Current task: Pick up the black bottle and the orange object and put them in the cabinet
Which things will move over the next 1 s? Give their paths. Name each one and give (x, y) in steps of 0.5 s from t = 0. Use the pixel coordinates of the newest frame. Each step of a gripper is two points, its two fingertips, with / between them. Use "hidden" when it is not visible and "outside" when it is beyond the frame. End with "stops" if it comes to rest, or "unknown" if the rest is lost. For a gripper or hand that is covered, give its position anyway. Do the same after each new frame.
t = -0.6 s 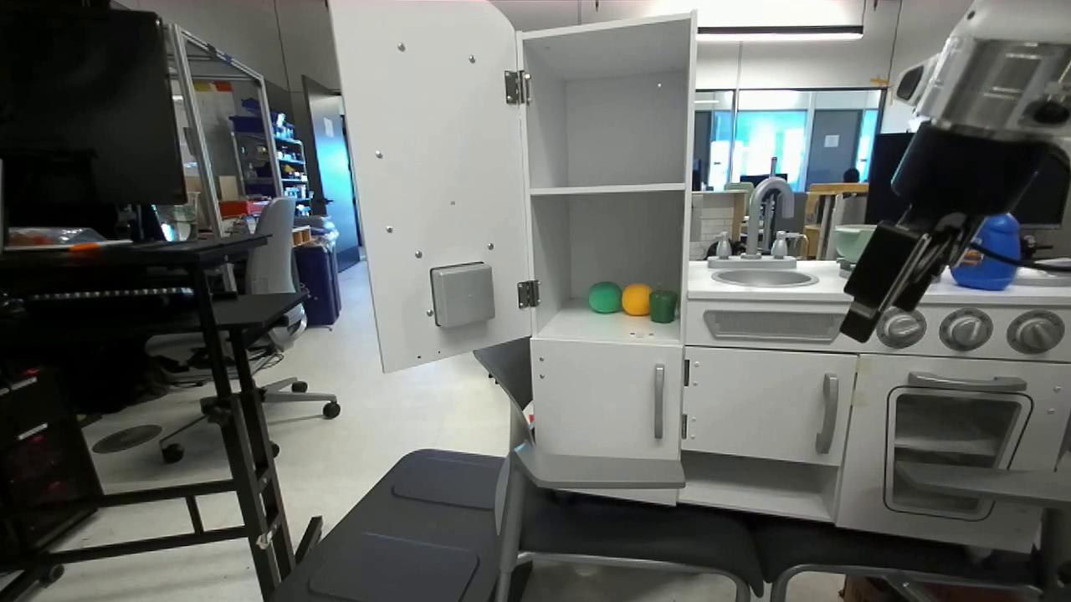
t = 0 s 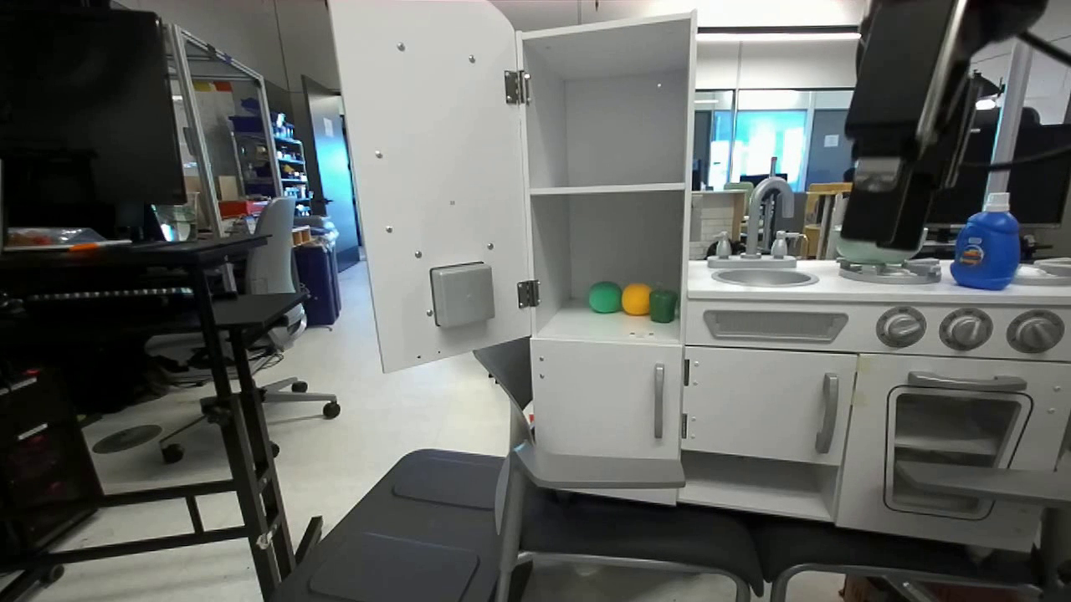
gripper: (893, 253)/(865, 248) outside outside

